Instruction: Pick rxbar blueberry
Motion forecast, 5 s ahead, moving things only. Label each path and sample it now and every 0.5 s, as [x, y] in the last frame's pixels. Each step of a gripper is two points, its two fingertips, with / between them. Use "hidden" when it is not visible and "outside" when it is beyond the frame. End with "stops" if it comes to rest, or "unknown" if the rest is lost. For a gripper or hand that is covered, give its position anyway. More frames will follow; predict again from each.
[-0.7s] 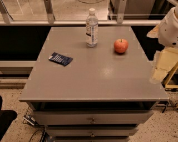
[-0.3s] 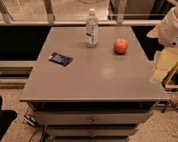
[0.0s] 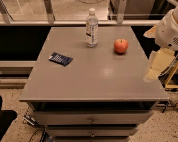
robot gripper: [147, 80]/[144, 35] [128, 83]/[133, 43] [111, 78]/[123, 43] [100, 73]/[116, 41] [93, 71]/[109, 39] [83, 69]/[98, 39] [70, 70]/[84, 41] [58, 72]/[72, 44] [50, 74]/[64, 46] [45, 75]/[60, 48] [47, 73]/[62, 49]

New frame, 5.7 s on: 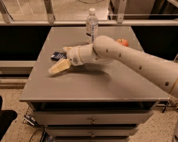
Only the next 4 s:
dark blue rxbar blueberry bar: [63, 58] [62, 59] [61, 61] [60, 62] [60, 63] [62, 60] [68, 57] [73, 56] [73, 56]
robot gripper: [50, 72]/[64, 49] [51, 67]/[62, 50] [52, 65]/[59, 53] [52, 64]/[57, 56] [52, 64]/[56, 56] [53, 61]/[58, 53] [60, 51]/[62, 46] [68, 39]/[68, 36] [70, 35]/[70, 32]

